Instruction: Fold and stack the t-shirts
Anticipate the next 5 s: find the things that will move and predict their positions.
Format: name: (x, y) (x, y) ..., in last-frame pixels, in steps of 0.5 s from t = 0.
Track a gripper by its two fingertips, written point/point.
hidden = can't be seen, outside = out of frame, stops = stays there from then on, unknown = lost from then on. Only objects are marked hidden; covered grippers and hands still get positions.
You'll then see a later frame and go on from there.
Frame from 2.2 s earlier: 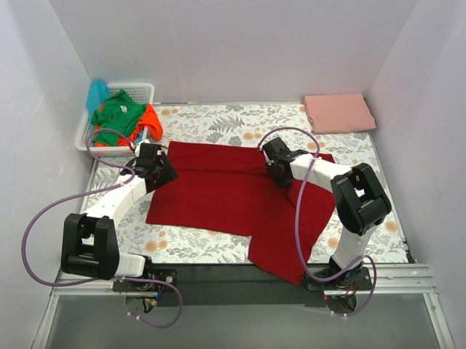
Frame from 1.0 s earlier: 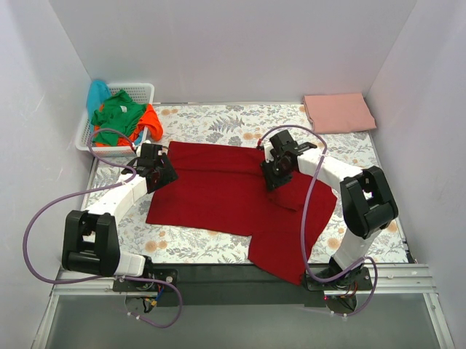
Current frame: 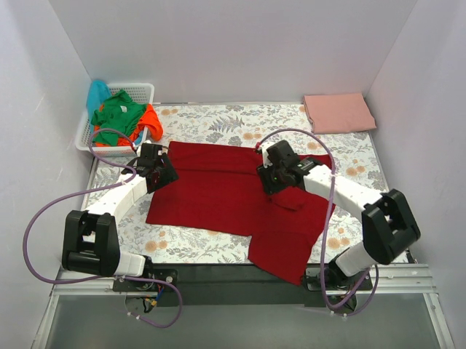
robot's right gripper: (265, 190)/(272, 186) (267, 194)/(273, 189) (275, 191)/(275, 190) (281, 187)/(285, 186) (285, 183)/(293, 181) (271, 182)/(277, 178) (277, 189)/(282, 185) (281, 187)/(281, 187) (272, 191)/(272, 191) (258, 191)/(258, 191) (258, 185)/(265, 183)

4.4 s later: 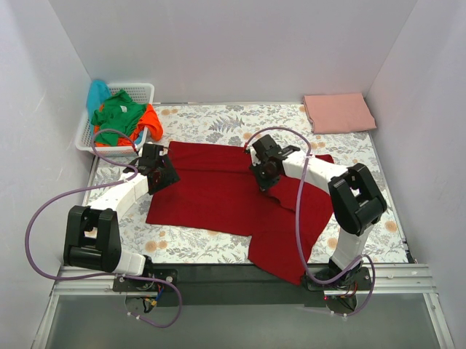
dark red t-shirt: (248, 199) (248, 199) (248, 199) (248, 199) (250, 195) (252, 186) (253, 180) stops
robot's left gripper: (160, 188)/(175, 180) (162, 189)/(177, 181) (171, 152)/(184, 144) (176, 157)/(185, 151) (175, 157)/(185, 151) (176, 150)/(184, 145) (175, 150)/(191, 140) (155, 178)/(173, 165) (150, 219)/(164, 207) (156, 215)/(164, 208) (159, 211)/(161, 210)
robot's right gripper: (260, 191)/(260, 191) (253, 193)/(258, 191) (315, 156)/(322, 158) (321, 155)/(327, 159) (324, 159)/(324, 159) (329, 142)/(329, 142) (328, 136)/(335, 140) (322, 175)/(335, 180) (315, 200)/(330, 206) (315, 205)/(329, 209) (317, 209)/(329, 213)

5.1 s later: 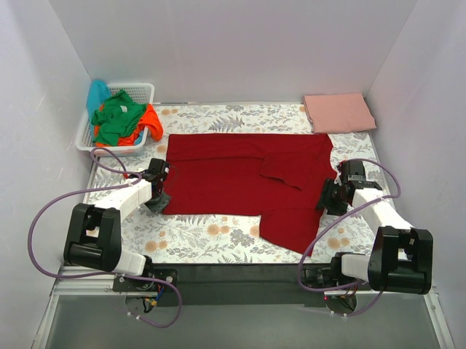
dark red t-shirt: (253, 180) (253, 180) (253, 179) (253, 166) (253, 165) (253, 164) (253, 164) (253, 164) (253, 164) (251, 162) (250, 160)
robot's left gripper: (159, 211)/(161, 210) (159, 211)/(160, 210) (158, 199)/(159, 198) (161, 178)/(162, 177) (163, 170)/(164, 169) (163, 165)/(165, 164) (159, 168)/(170, 159) (158, 178)/(178, 165) (156, 191)/(177, 180) stops
robot's right gripper: (316, 208)/(327, 212) (322, 209)/(322, 209) (325, 197)/(325, 197) (323, 171)/(323, 171) (322, 169)/(322, 169) (323, 168)/(323, 168) (318, 164)/(328, 168) (308, 200)/(320, 204) (306, 206)/(314, 208) (305, 179)/(305, 179) (294, 137)/(294, 137)

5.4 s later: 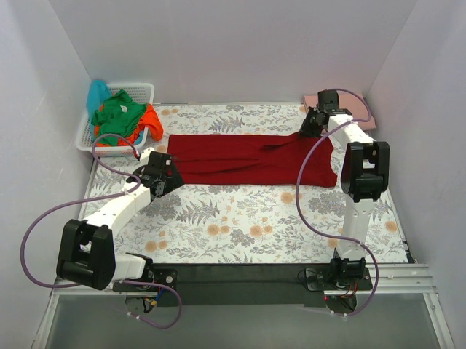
dark red t-shirt: (250, 159) (250, 159) (250, 159) (250, 159) (250, 159) (250, 159) (250, 159) (252, 171) (253, 178) stops
robot's left gripper: (156, 193)/(177, 183) (156, 194)/(177, 183) (156, 196)/(177, 184) (154, 197)/(171, 181) (160, 191)/(174, 176) (161, 188)/(172, 177) (167, 179)/(168, 178) (162, 193)/(163, 192) (152, 212)/(163, 199) (162, 206)/(176, 191) (171, 202)/(182, 188)
robot's right gripper: (299, 134)/(299, 134) (303, 132)/(303, 132) (303, 134)/(310, 138) (333, 165)/(343, 174) (329, 175)/(336, 184) (331, 177)/(336, 183) (335, 183)/(335, 183) (345, 193)/(345, 193) (349, 193)/(355, 201) (315, 170)/(325, 173) (293, 184)/(303, 185)

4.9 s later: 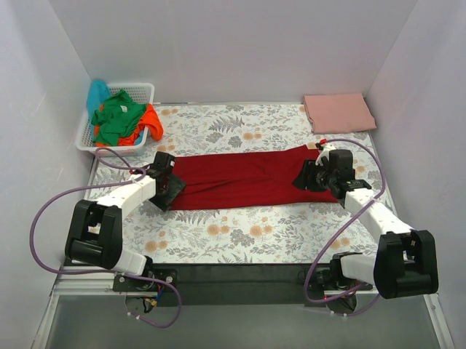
dark red t-shirt: (254, 179) (254, 179) (254, 179) (254, 179) (254, 179) (254, 179) (254, 179) (254, 187) (256, 189) (251, 191) (243, 193)
robot's left gripper: (170, 205)/(182, 191) (170, 194)/(180, 179) (173, 197)/(182, 183) (173, 189)/(181, 175) (170, 175)/(178, 162) (168, 168)/(179, 155) (176, 194)/(186, 184) (173, 229)/(186, 215) (183, 185)/(198, 175) (192, 196)/(201, 190) (197, 228)/(208, 220)
robot's right gripper: (293, 182)/(304, 183) (293, 185)/(303, 185) (293, 188)/(303, 188) (293, 188)/(304, 188) (293, 188)/(304, 188) (304, 179)/(313, 181) (327, 192)/(332, 197) (331, 176)/(335, 181) (316, 162)/(322, 167) (308, 171)/(311, 174) (275, 142)/(278, 144)

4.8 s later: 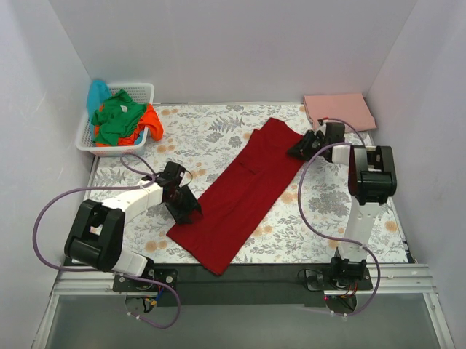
dark red t-shirt: (241, 195) (246, 189) (249, 188) (249, 188) (250, 184) (253, 176) stops
robot's left gripper: (191, 223)/(201, 215) (215, 232)/(227, 224) (208, 225)/(227, 215) (190, 231)/(210, 222) (191, 228)/(211, 219) (193, 229)/(213, 219) (198, 235)/(219, 227) (199, 242)/(219, 236) (202, 241)/(221, 235) (207, 240)/(222, 236) (210, 239)/(221, 236)
robot's right gripper: (287, 152)/(290, 154) (269, 130)/(272, 132) (279, 132)/(285, 135) (274, 178)/(280, 179) (268, 171)/(271, 170) (272, 164)/(277, 163) (279, 208)/(290, 207) (278, 239)/(289, 239) (278, 243)/(282, 243) stops

